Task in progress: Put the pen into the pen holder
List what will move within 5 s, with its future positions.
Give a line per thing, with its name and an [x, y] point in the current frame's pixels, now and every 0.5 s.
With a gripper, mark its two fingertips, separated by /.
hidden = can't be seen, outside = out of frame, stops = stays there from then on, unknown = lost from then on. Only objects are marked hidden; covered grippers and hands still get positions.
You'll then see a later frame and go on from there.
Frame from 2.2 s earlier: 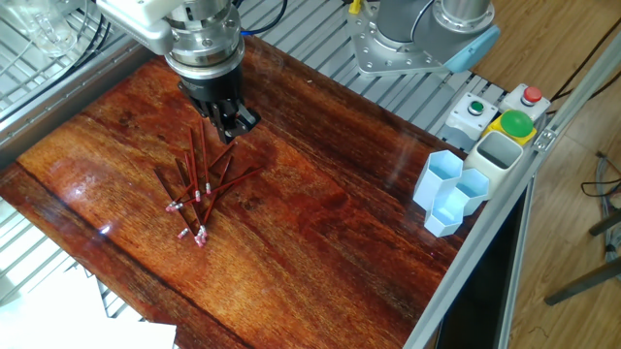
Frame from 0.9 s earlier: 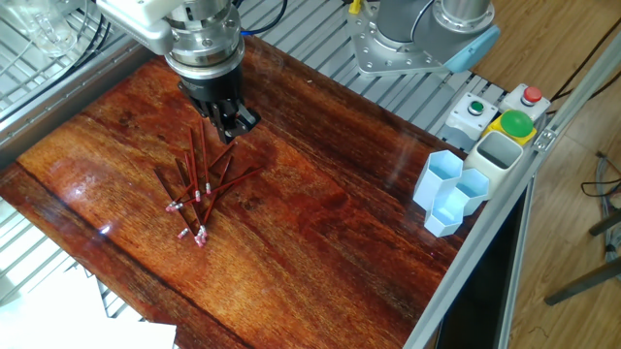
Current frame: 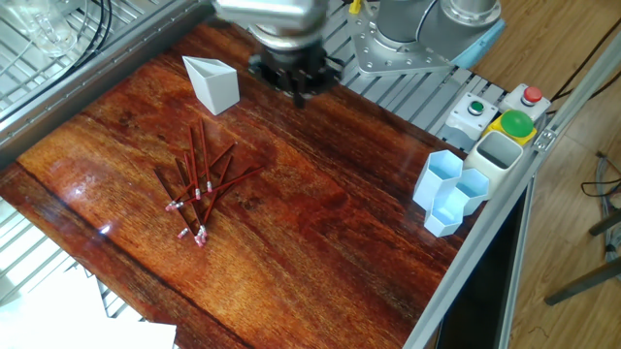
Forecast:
gripper: [301, 99]/[300, 99] [285, 88]/[284, 88] [279, 105]/[279, 105] [248, 121]/[248, 121] [238, 109]/[237, 109] [238, 106]/[238, 106] [240, 109]/[239, 109] [240, 103]/[238, 102] [241, 101]/[241, 101] [259, 108]/[210, 95] [269, 104]/[221, 95]

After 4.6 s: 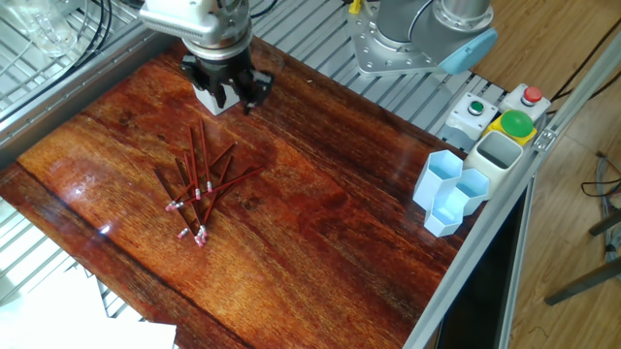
gripper: [260, 107]/[210, 94] [269, 104]/[221, 96] [262, 104]/[218, 98] [266, 104]/[224, 97] [271, 103]/[229, 97] [272, 105]/[231, 98] [274, 106]/[234, 99] [270, 110]/[232, 104] [266, 107]/[226, 102] [248, 113]/[208, 109] [220, 144]/[183, 143]

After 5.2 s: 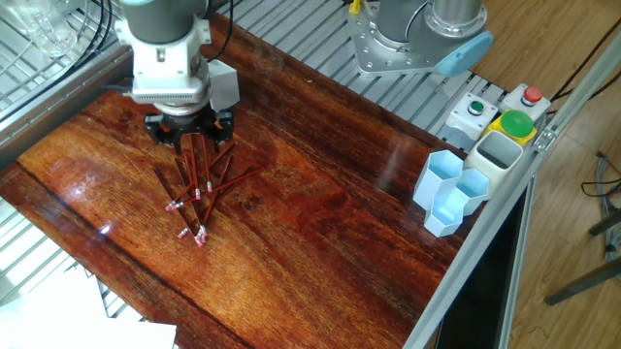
gripper: [216, 148]/[182, 150] [215, 145]/[184, 150] [227, 150]/[202, 154] [228, 154]/[205, 158] [223, 150]/[199, 154] [218, 148]/[196, 151] [219, 146]/[197, 149] [207, 142]/[184, 146] [209, 132]/[189, 134] [201, 137]/[178, 140] [198, 150]/[176, 153]

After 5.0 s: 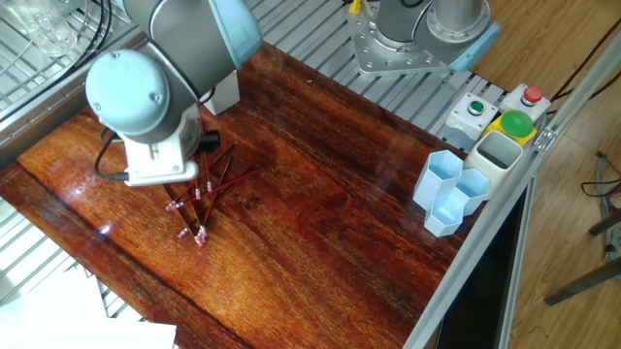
red pencil with pink eraser: [194, 163] [194, 163] [194, 163] hidden hidden hidden hidden hidden hidden hidden [199, 91]
gripper: [198, 152]/[176, 154] [198, 161]/[177, 163] [197, 166]/[176, 168] [197, 168]/[178, 170] [198, 169]/[180, 171] [198, 171]/[183, 172] [196, 172]/[188, 173] [189, 168]/[189, 168] [178, 136]/[178, 136] [187, 100]/[186, 100] [197, 99]/[196, 99]

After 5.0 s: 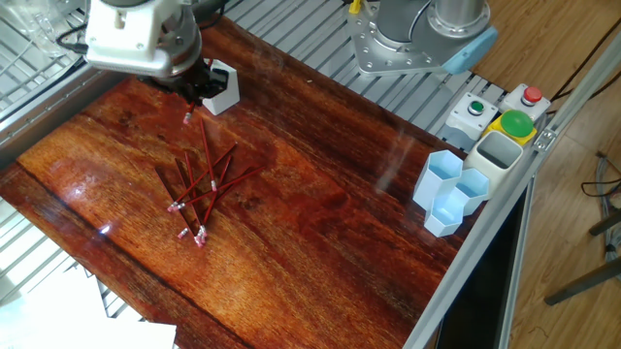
red pencil with pink eraser: [199, 91] [197, 86] [200, 58] [200, 38] [194, 26] [186, 18] [179, 13] stops
gripper: [197, 100]/[196, 100] [190, 110]/[189, 110] [201, 75]/[200, 75] [200, 45]/[200, 45] [196, 36]/[195, 36] [187, 24]/[186, 24] [176, 21]/[175, 21] [180, 21]/[180, 21] stops

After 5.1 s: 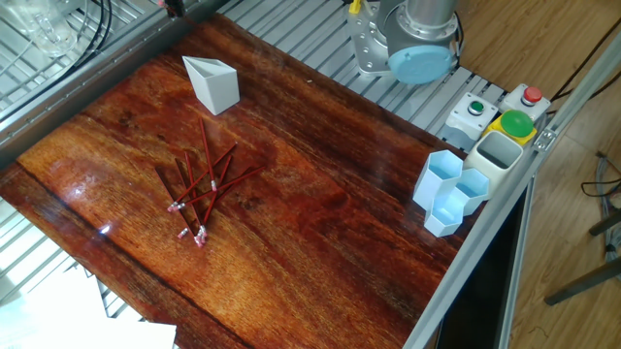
red pencil with pink eraser: [181, 14] [176, 15] [171, 27] [175, 36] [176, 43] [175, 46] [172, 42] [166, 37] [160, 38] [161, 42] [165, 46]
gripper: [180, 15]/[179, 15] [174, 15]/[174, 15] [168, 25]/[168, 25] [173, 35]/[173, 35] [173, 41]/[172, 41] [170, 43]/[170, 43] [172, 40]/[171, 40] [162, 32]/[161, 32] [157, 32]/[156, 32] [158, 38]/[157, 38] [161, 42]/[160, 42]

